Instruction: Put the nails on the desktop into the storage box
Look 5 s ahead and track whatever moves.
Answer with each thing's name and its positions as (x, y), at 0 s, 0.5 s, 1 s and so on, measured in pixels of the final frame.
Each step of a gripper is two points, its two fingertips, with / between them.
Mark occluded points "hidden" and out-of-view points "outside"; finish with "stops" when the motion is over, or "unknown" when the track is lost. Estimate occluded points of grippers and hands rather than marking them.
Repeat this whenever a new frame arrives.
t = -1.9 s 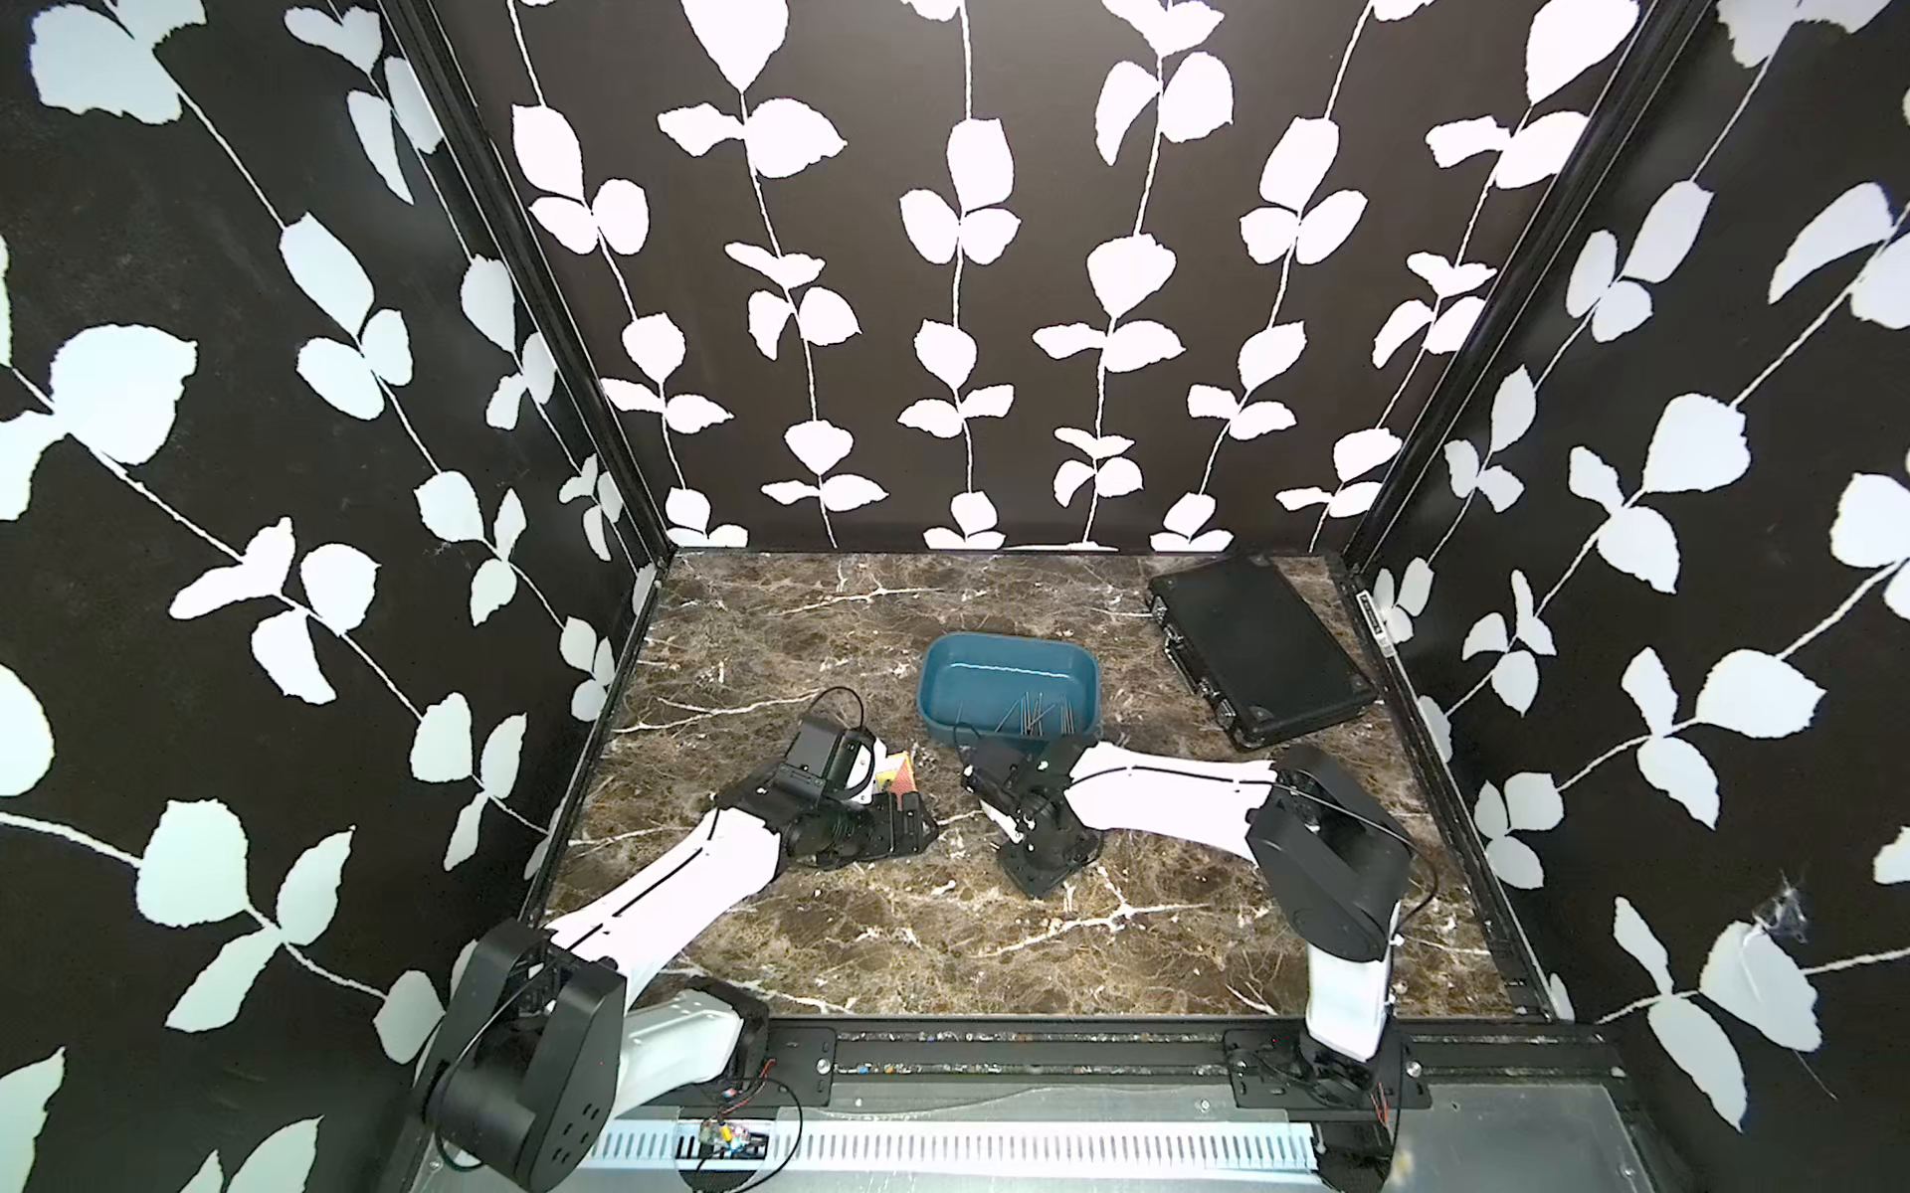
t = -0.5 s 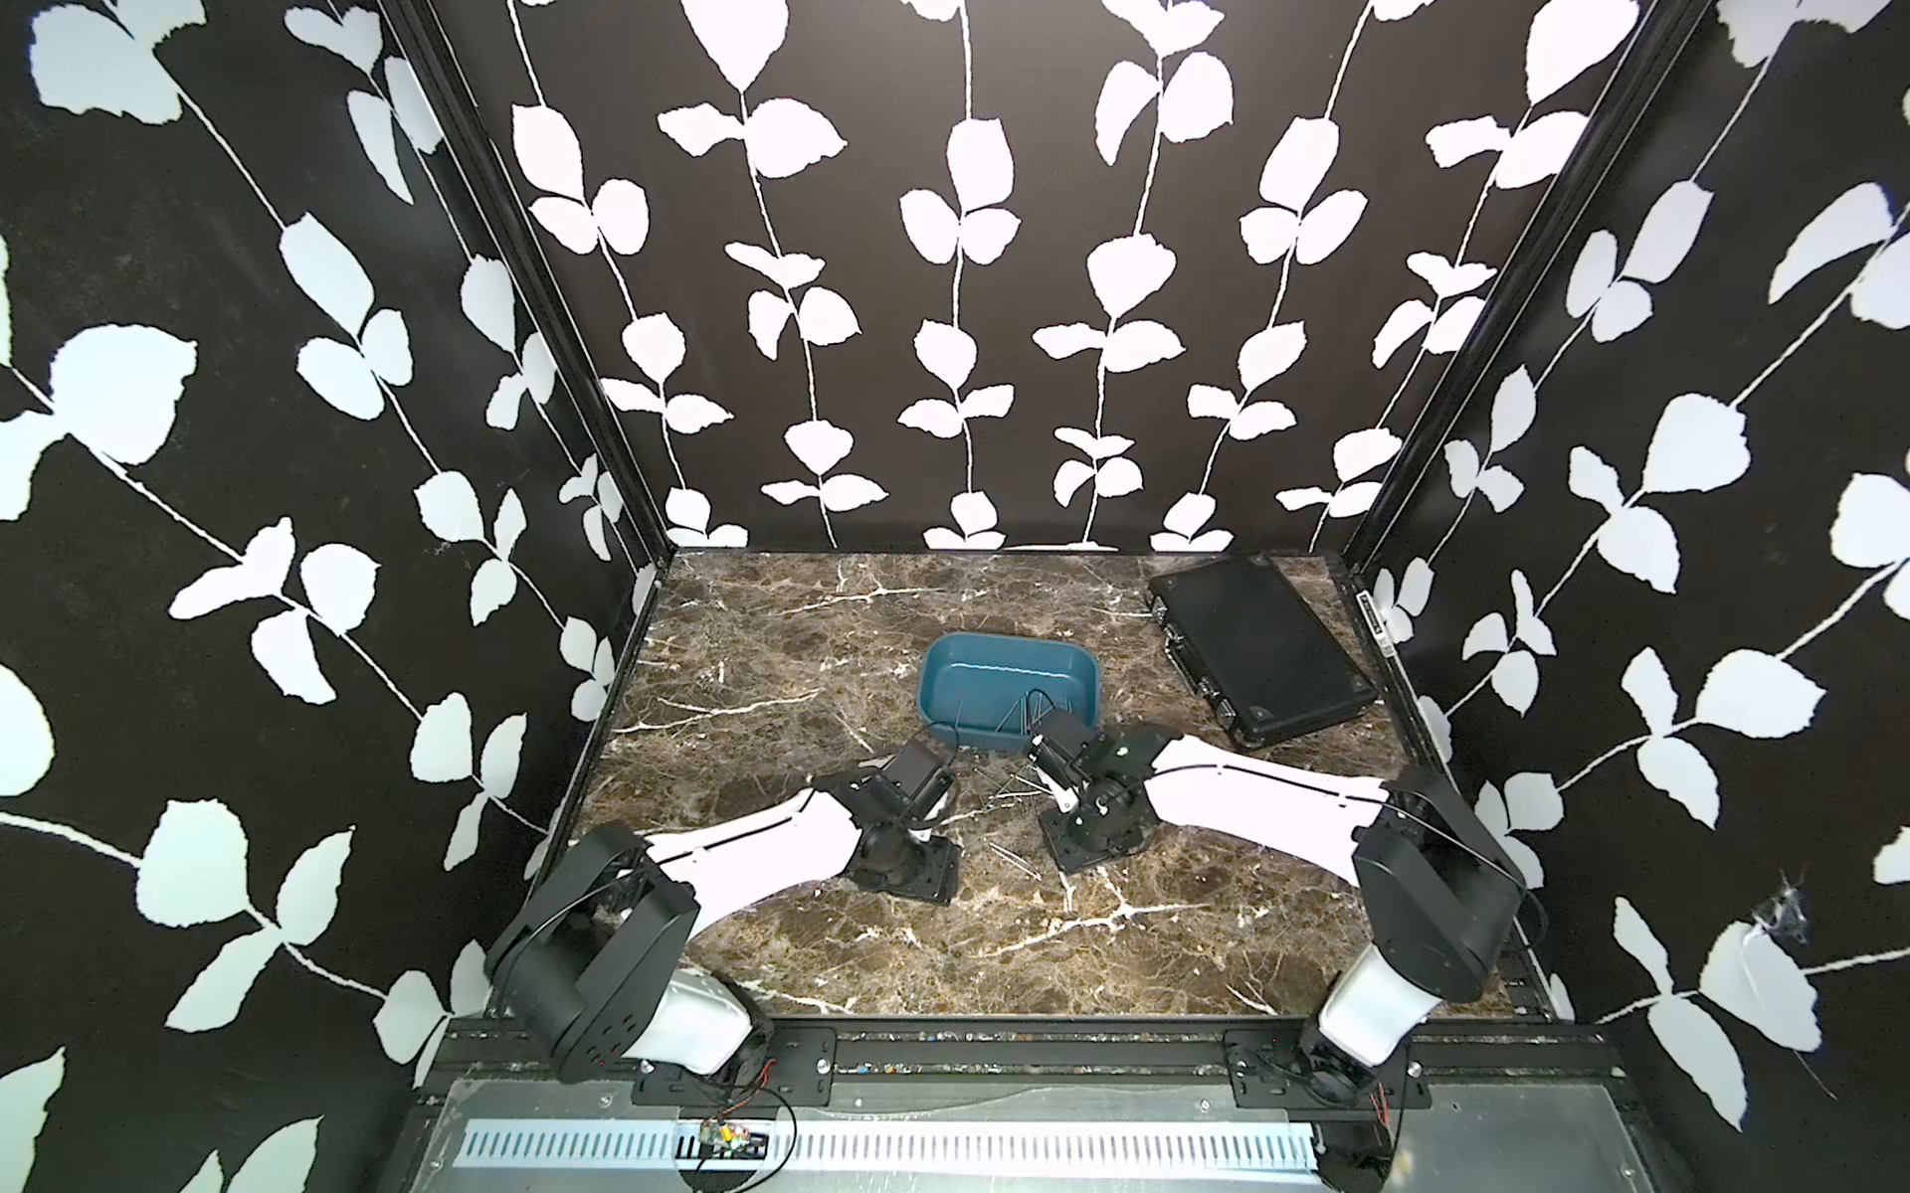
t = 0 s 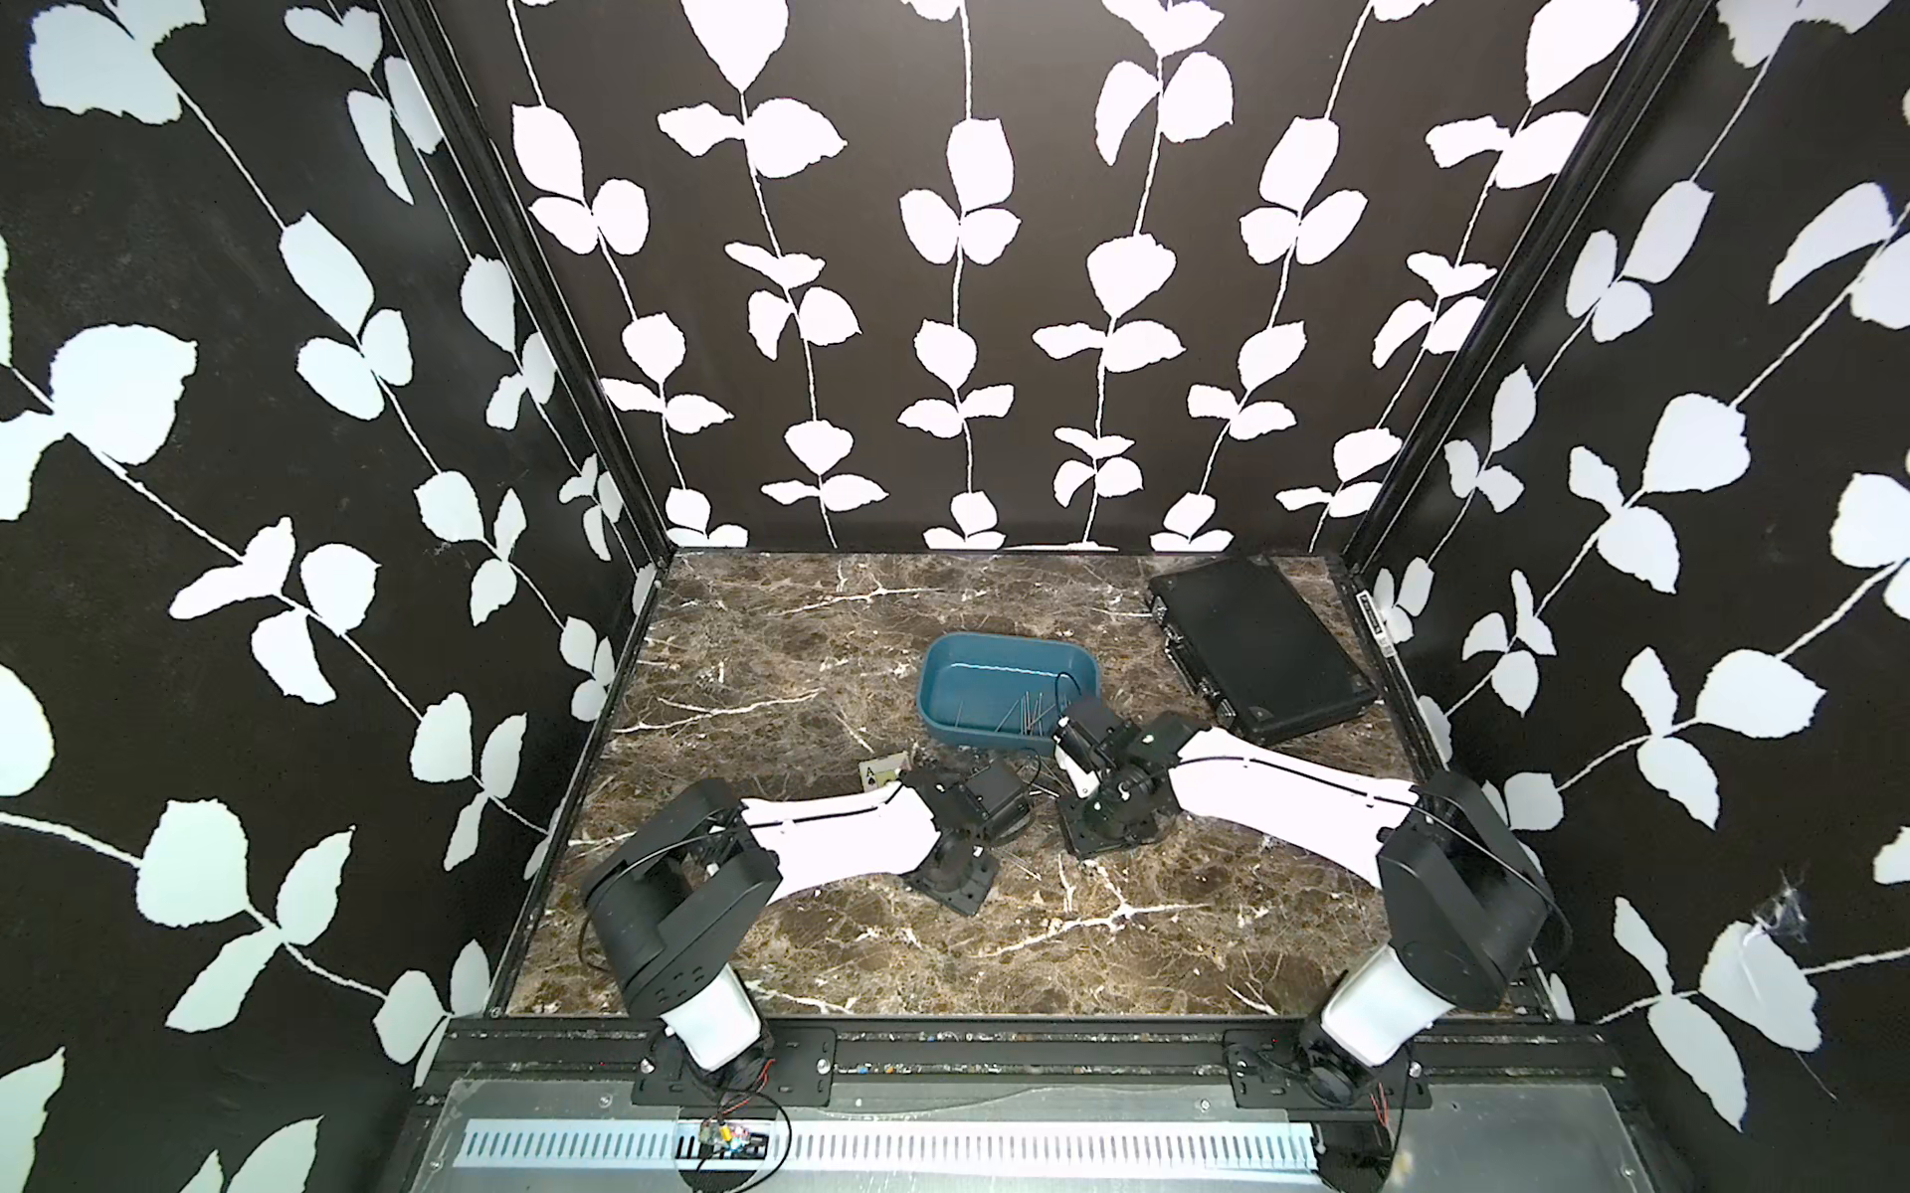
robot's left gripper: (945, 887)/(971, 901) (960, 894)/(960, 894) (966, 824)/(966, 824) (1002, 695)/(1003, 695) (1004, 684)/(1005, 684) (1007, 701)/(1012, 701) (984, 695)/(1003, 694) (924, 757)/(946, 757) (903, 767)/(926, 766) (893, 773)/(916, 772) (887, 781)/(910, 780)
robot's right gripper: (1069, 849)/(1090, 844) (1073, 835)/(1096, 831) (1072, 819)/(1112, 816) (1067, 803)/(1108, 800) (1080, 803)/(1122, 799) (1060, 810)/(1101, 801) (1042, 807)/(1079, 799) (1003, 807)/(1030, 783) stops

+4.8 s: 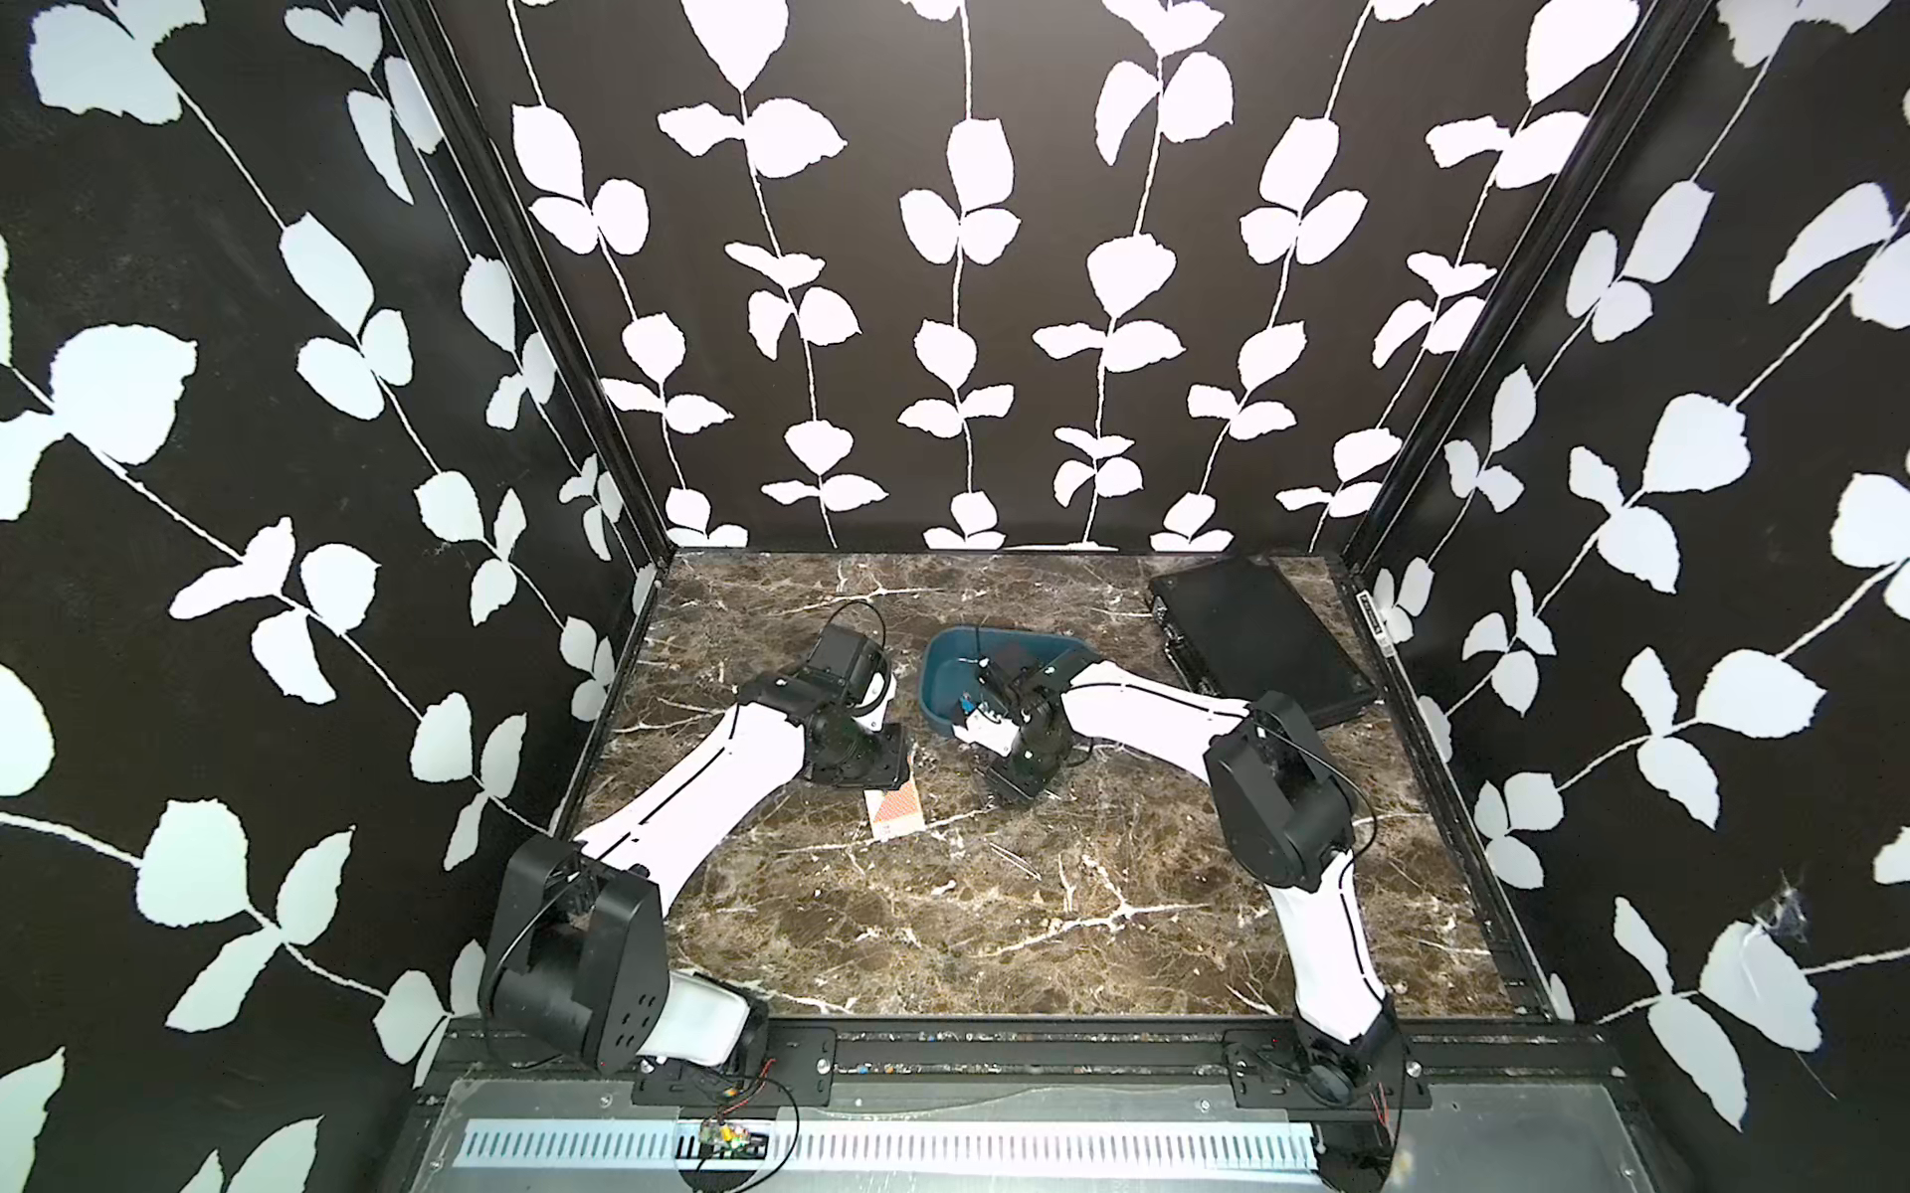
thin steel nail: hidden hidden hidden (1012, 793) hidden hidden hidden hidden hidden hidden (1028, 758)
robot's left gripper: (889, 775)/(913, 774) (889, 787)/(912, 785) (886, 798)/(909, 796) (889, 800)/(912, 797) (889, 802)/(912, 799) (887, 804)/(909, 800) (880, 813)/(903, 810) (879, 815)/(902, 812) (881, 816)/(905, 812) (881, 822)/(904, 818) (879, 789)/(902, 785)
robot's right gripper: (1003, 806)/(1024, 779) (1018, 806)/(1027, 795) (1024, 785)/(1025, 784) (1023, 801)/(1040, 781) (1013, 815)/(1027, 793) (982, 824)/(993, 798) (978, 821)/(987, 795) (986, 819)/(993, 796) (990, 814)/(992, 806) (995, 808)/(995, 808) (1015, 748)/(1015, 748)

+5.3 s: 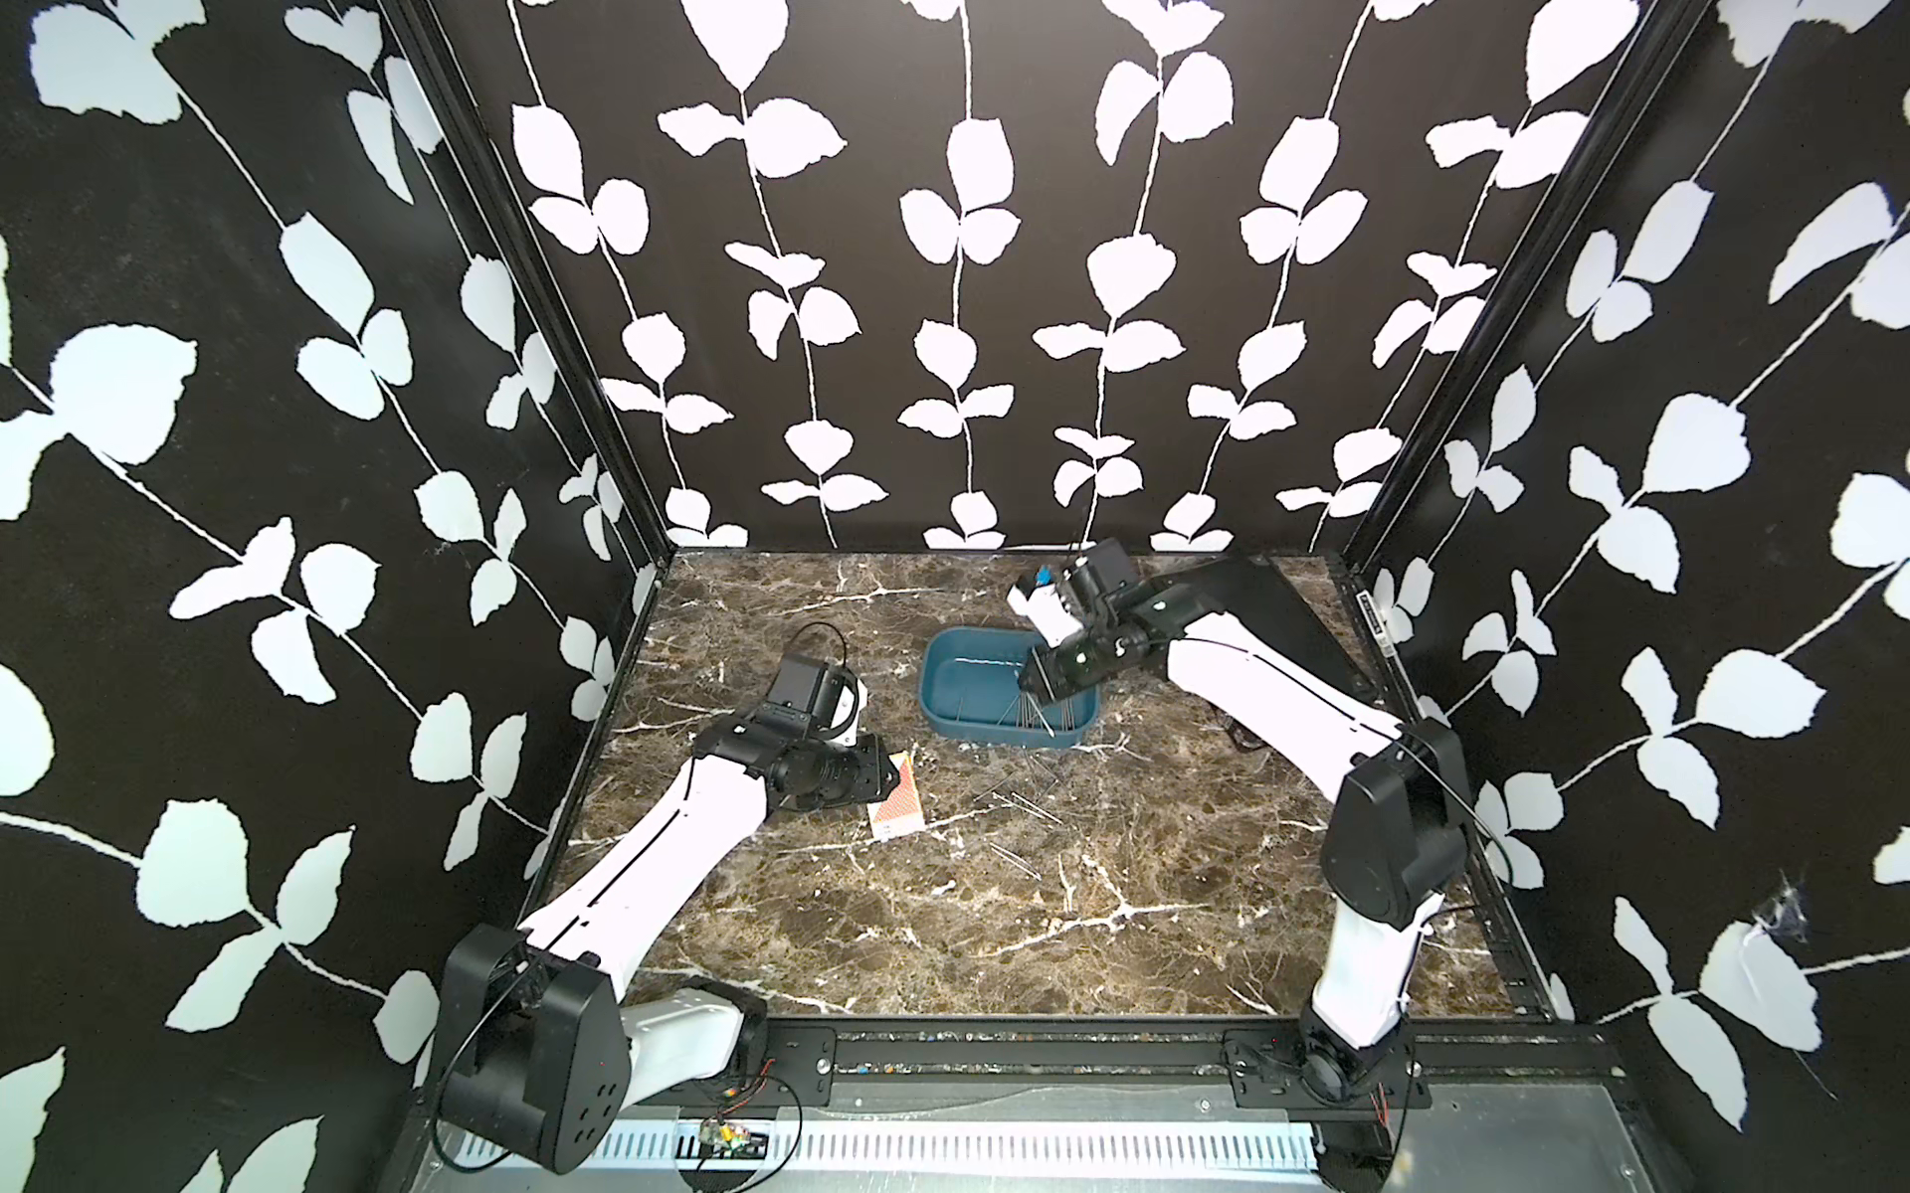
thin steel nail: (1042, 716) (1059, 677) (1062, 694) hidden hidden hidden hidden hidden hidden hidden (1063, 713)
thin steel nail: (1030, 805) (1030, 805) (1030, 805) (1030, 805) (1030, 805) (1030, 805) (1030, 805) (1030, 802) (1032, 797) (1039, 766) (1042, 704)
robot's right gripper: (1019, 685)/(1019, 685) (1033, 655)/(1034, 655) (1048, 660)/(1048, 660) (1053, 692)/(1070, 694) (1044, 770)/(1061, 763) (1052, 822)/(1069, 807) (1053, 829)/(1070, 811) (1050, 823)/(1064, 807) (1048, 809)/(1049, 809) (1035, 765)/(1036, 764) (1033, 684)/(1033, 684)

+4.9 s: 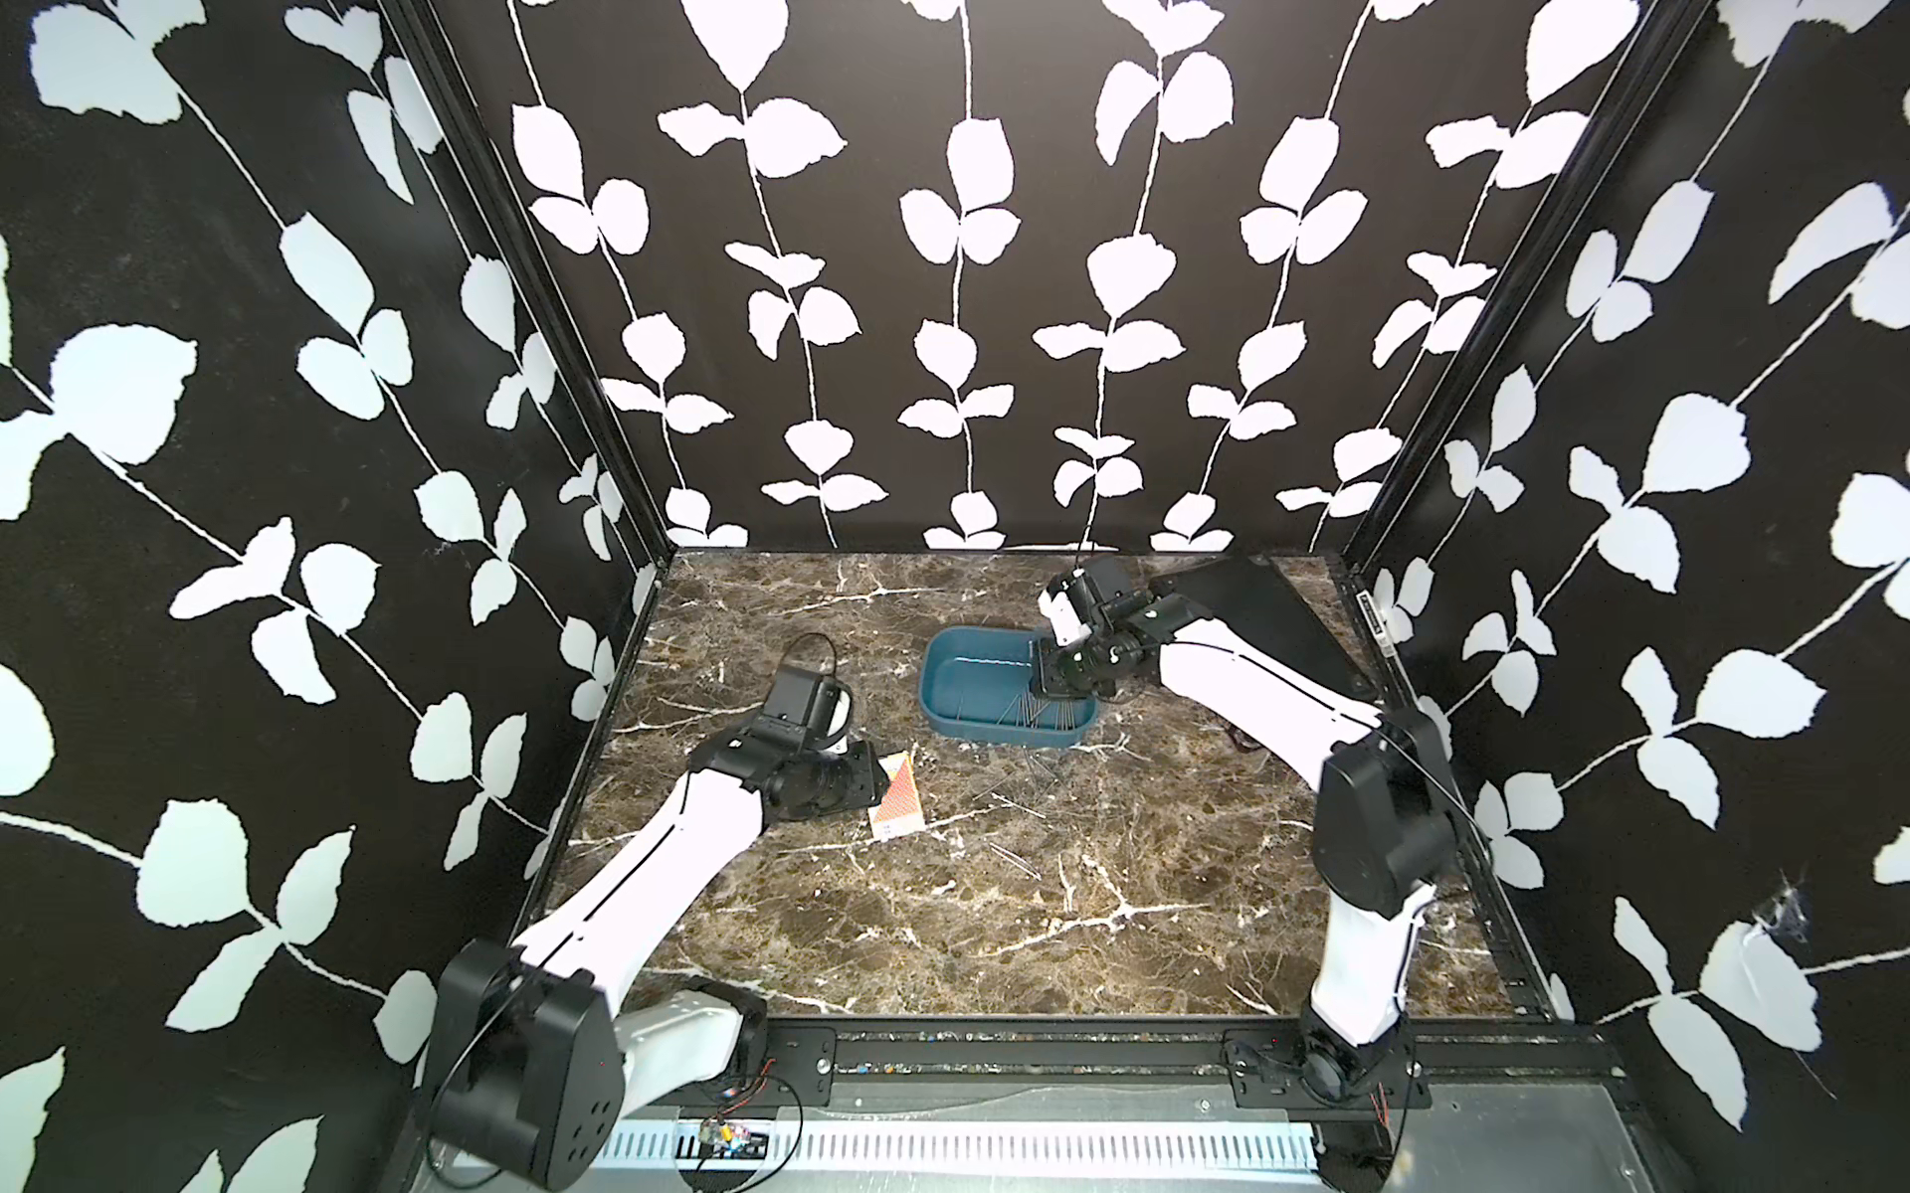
robot's left gripper: (865, 788)/(891, 782) (812, 780)/(843, 773) (831, 781)/(862, 774) (924, 778)/(954, 782) (973, 778)/(997, 791) (980, 789)/(1002, 804) (971, 791)/(991, 805) (966, 798)/(980, 810) (973, 802)/(973, 802) (975, 812)/(975, 812) (969, 792)/(988, 806)
robot's right gripper: (1030, 688)/(1030, 688) (1028, 696)/(1028, 696) (1027, 703)/(1039, 706) (1075, 687)/(1099, 690) (1121, 700)/(1153, 706) (1117, 713)/(1150, 720) stops

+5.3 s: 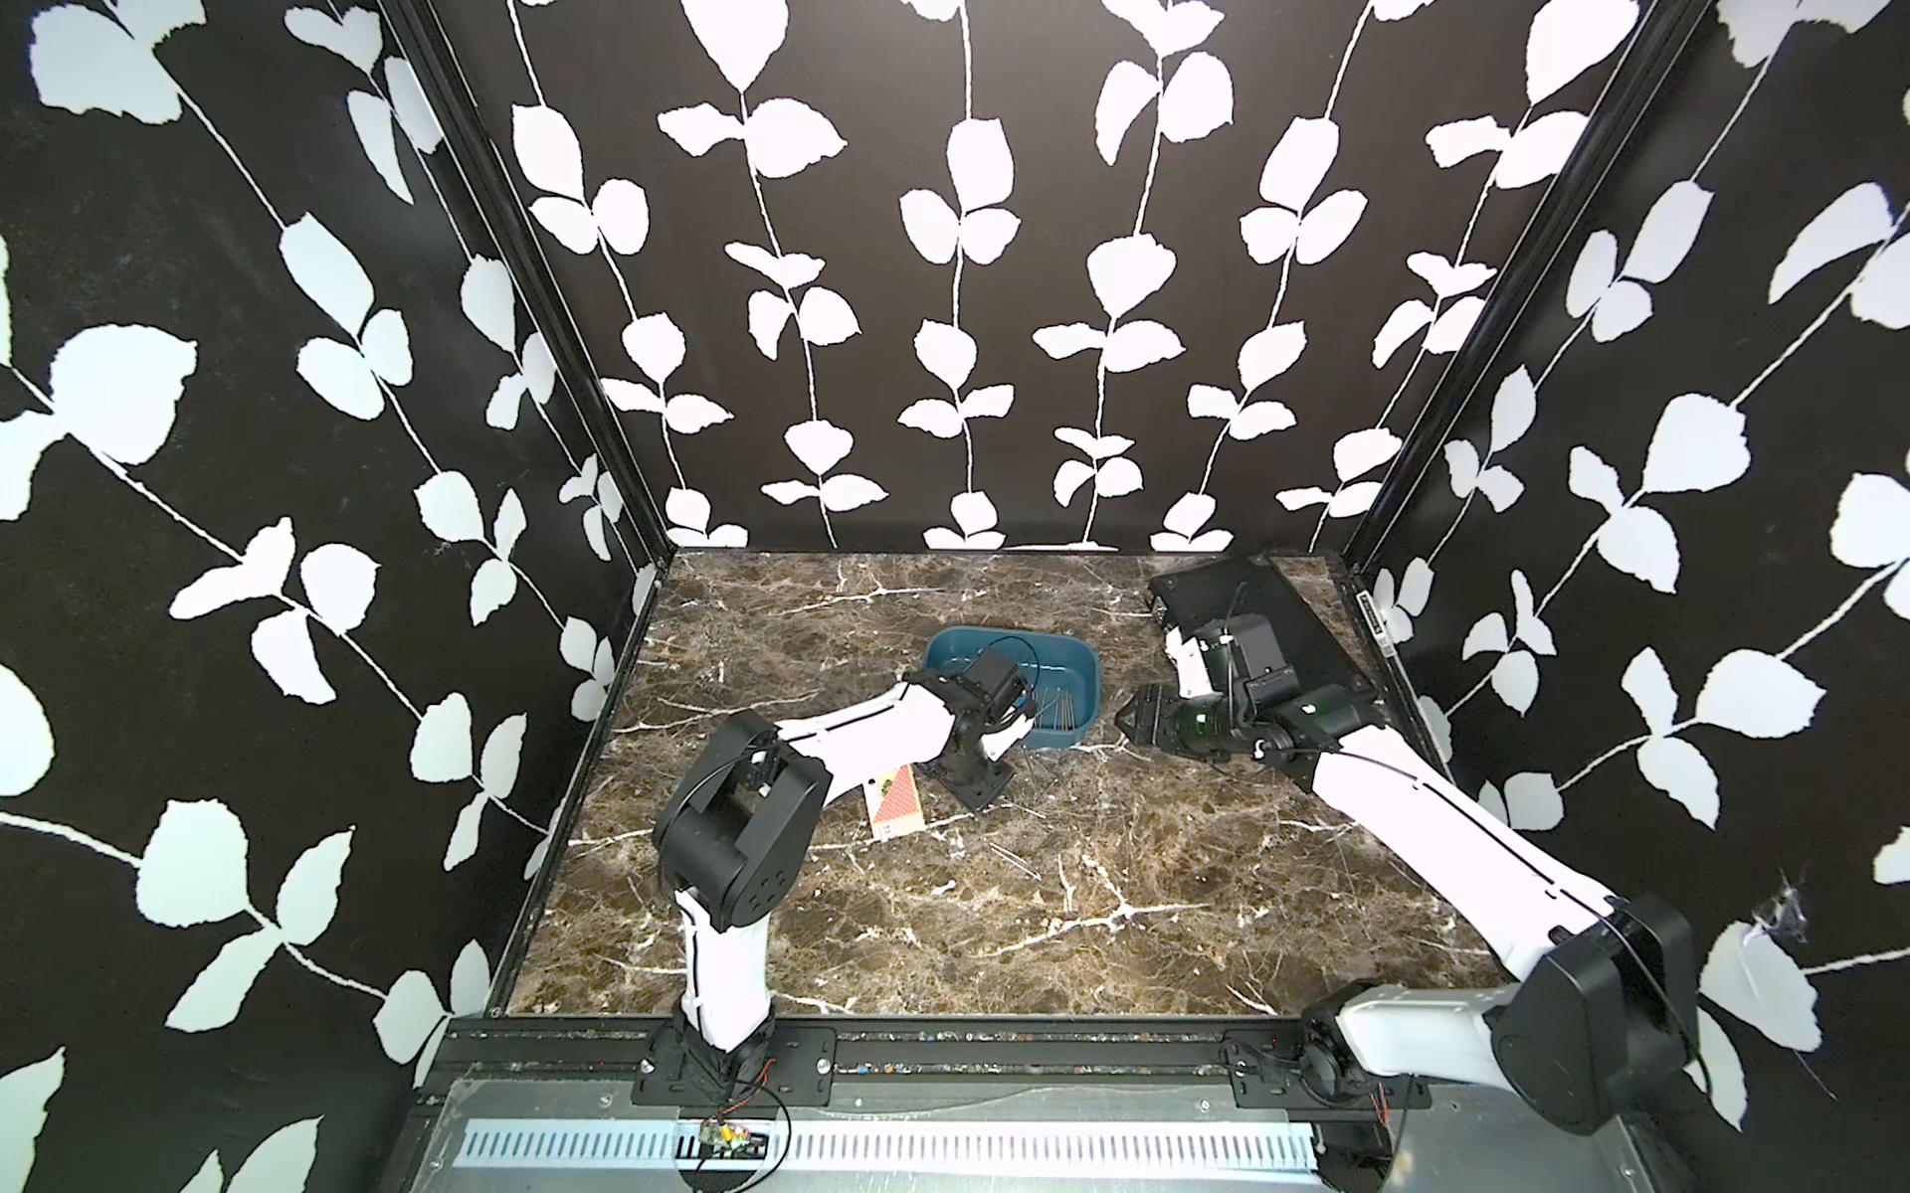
thin steel nail: (958, 817) (958, 817) hidden hidden hidden hidden (1042, 710) hidden hidden hidden hidden
robot's left gripper: (975, 785)/(994, 801) (977, 793)/(990, 806) (980, 799)/(980, 800) (975, 806)/(975, 806) (1015, 718)/(1015, 719) (1022, 718)/(1023, 718) (1015, 703)/(1039, 703) (933, 729)/(963, 729) (892, 775)/(924, 775) (883, 775)/(915, 774) (877, 774)/(909, 773)
robot's right gripper: (1118, 720)/(1154, 729) (1115, 724)/(1151, 733) (1112, 722)/(1147, 732) (1107, 716)/(1145, 727) (1104, 719)/(1144, 728) (1125, 734)/(1167, 733) (1096, 756)/(1135, 747) (1036, 835)/(1063, 811) (1017, 831)/(1039, 805) (998, 824)/(1017, 797) (1006, 814)/(1018, 798)

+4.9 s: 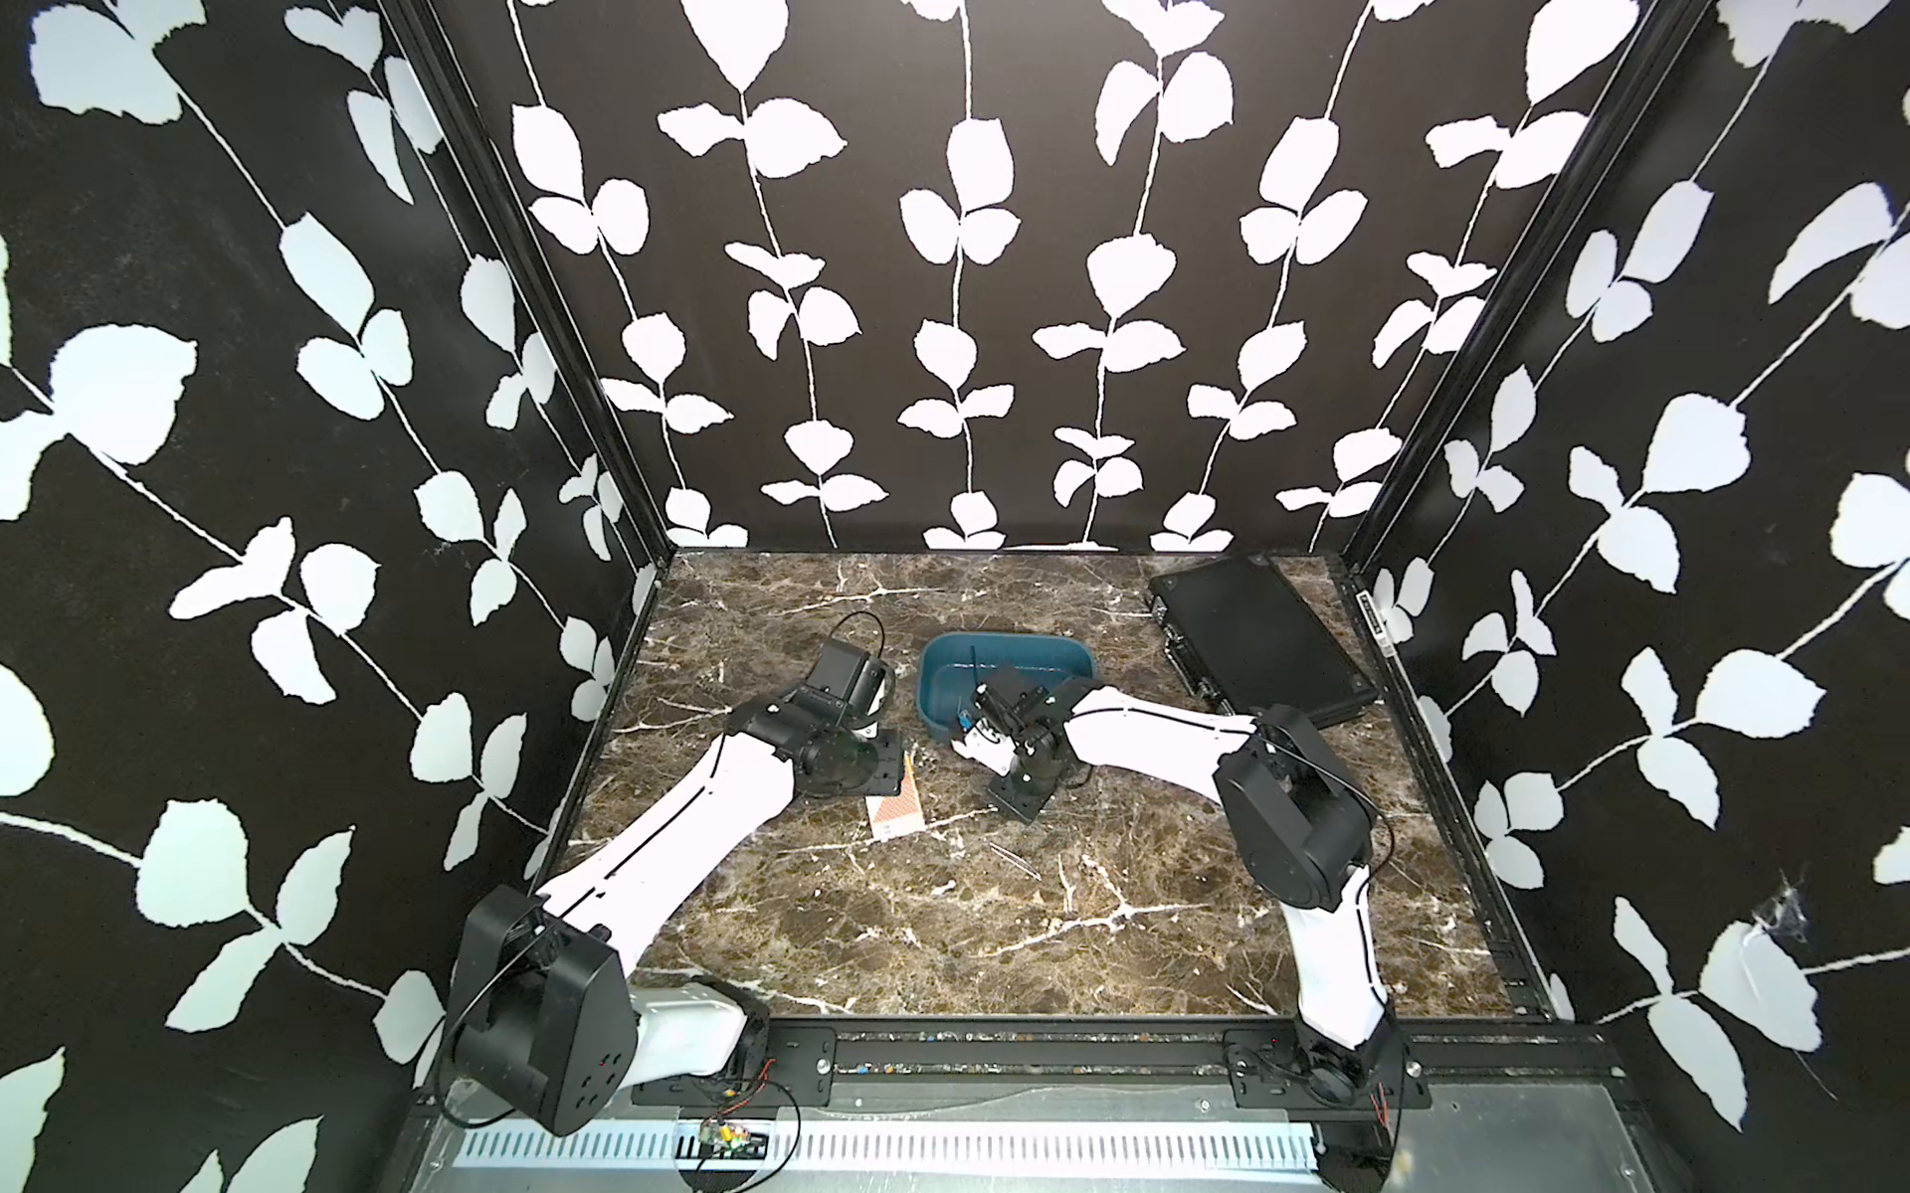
thin steel nail: (1009, 826) (1009, 829) (1024, 758) (1038, 692) (1040, 699) (1039, 708) (1036, 713) hidden hidden hidden (1036, 713)
robot's left gripper: (877, 774)/(909, 772) (880, 777)/(911, 775) (881, 774)/(912, 773) (877, 774)/(909, 772) (873, 780)/(905, 778) (878, 780)/(910, 778) (878, 796)/(910, 794) (877, 812)/(909, 810) stops
robot's right gripper: (1004, 816)/(1019, 796) (1014, 811)/(1014, 811) (1008, 793)/(1008, 793) (1025, 659)/(1025, 659) (1041, 677)/(1042, 677) (1050, 702)/(1068, 703) (1031, 741)/(1054, 734) (1026, 867)/(1044, 852) (1032, 886)/(1049, 870) stops

